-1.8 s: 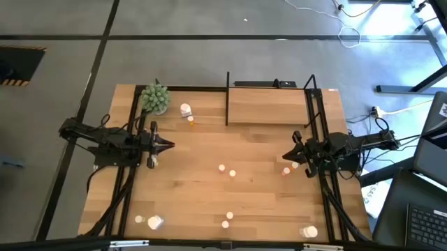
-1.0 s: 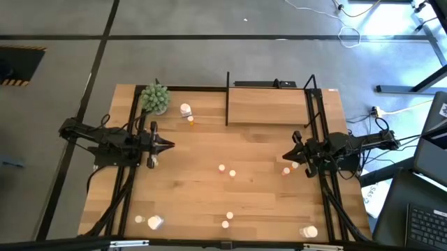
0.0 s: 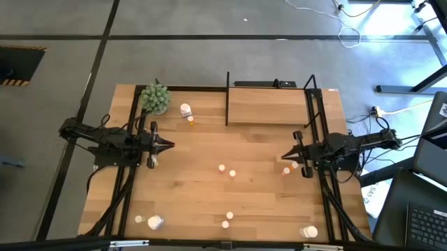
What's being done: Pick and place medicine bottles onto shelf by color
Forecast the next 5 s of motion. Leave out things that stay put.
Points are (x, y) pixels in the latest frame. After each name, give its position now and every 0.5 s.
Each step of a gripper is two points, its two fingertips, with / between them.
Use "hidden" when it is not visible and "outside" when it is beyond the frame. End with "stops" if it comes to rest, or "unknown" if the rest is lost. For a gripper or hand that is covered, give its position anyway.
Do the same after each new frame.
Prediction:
robot's left gripper: (175, 145)/(175, 146) (171, 139)/(171, 140) (173, 136)/(173, 137) (170, 149)/(170, 150) (153, 152)/(154, 153) (155, 152)/(155, 153) (158, 160)/(159, 160) (157, 157)/(159, 159) (154, 156)/(158, 163) stops

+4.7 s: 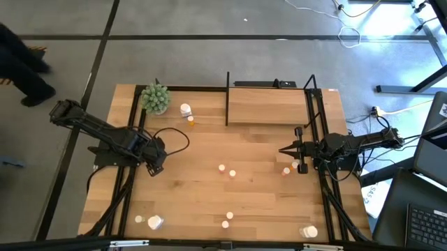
small cream medicine bottle: hidden hidden hidden hidden hidden hidden hidden hidden (226, 110) (233, 101) (237, 102)
robot's left gripper: (152, 156)/(157, 164) (153, 157)/(157, 165) (153, 158)/(156, 164) (154, 158)/(156, 162) (155, 159)/(157, 163) (164, 158)/(166, 162) (181, 144)/(182, 149) (203, 124)/(204, 129) (225, 103)/(225, 108) (234, 94)/(234, 99) (236, 96)/(236, 101)
robot's right gripper: (279, 151)/(279, 150) (279, 151)/(279, 150) (279, 151)/(279, 150) (279, 151)/(279, 150) (279, 151)/(279, 150) (279, 151)/(279, 150) (279, 151)/(279, 150) (279, 150)/(279, 149) (279, 149)/(279, 148) (285, 135)/(285, 134) (286, 133)/(286, 131)

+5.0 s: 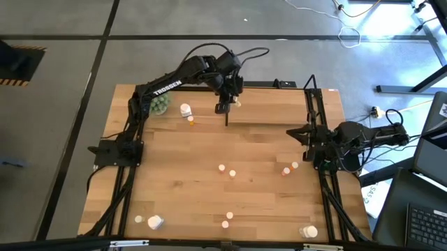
small cream medicine bottle: (237, 102) (233, 87) (239, 88) (245, 100) (247, 111) (248, 113) (248, 114) hidden hidden hidden hidden
robot's left gripper: (236, 96)/(236, 101) (233, 82)/(234, 88) (239, 83)/(239, 88) (245, 97)/(245, 101) (245, 108)/(245, 112) (247, 109)/(246, 114) (245, 112)/(245, 116) (238, 107)/(239, 112) (236, 108)/(236, 112) (236, 112)/(236, 117) (236, 112)/(235, 116)

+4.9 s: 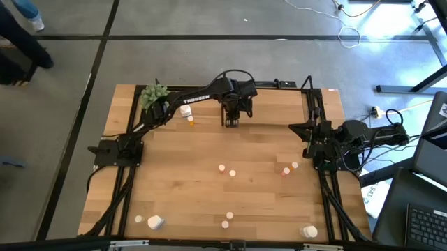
robot's left gripper: (236, 112)/(236, 116) (235, 111)/(235, 116) (235, 110)/(235, 117) (235, 106)/(235, 114) (233, 100)/(233, 108) (214, 102)/(215, 110) (208, 97)/(210, 105) (216, 108)/(215, 115) (225, 119)/(222, 126) (225, 124)/(222, 131) (224, 114)/(221, 121)

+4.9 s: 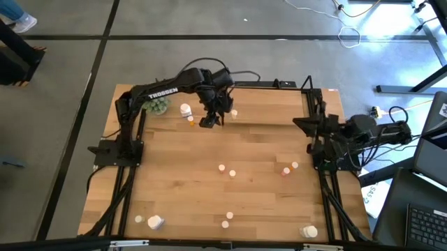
robot's left gripper: (224, 117)/(221, 124) (221, 107)/(218, 115) (217, 100)/(215, 109) (209, 97)/(207, 106) stops
robot's right gripper: (291, 121)/(292, 120) (280, 121)/(281, 120) (265, 122)/(265, 122) (241, 113)/(242, 112) (239, 112)/(240, 109) (236, 113)/(241, 108) (233, 115)/(238, 109) stops

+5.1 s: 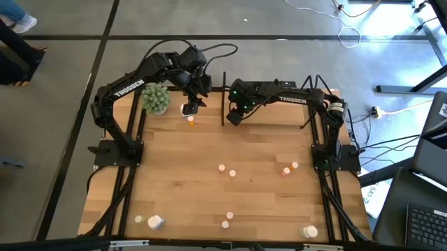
robot's right gripper: (233, 115)/(237, 110) (233, 114)/(236, 111) (234, 108)/(237, 106) (233, 94)/(236, 91) (235, 92)/(238, 89) (232, 90)/(235, 88) (232, 91)/(235, 88) (232, 93)/(235, 90) (231, 93)/(235, 90) (232, 94)/(238, 90) (233, 87)/(239, 82)

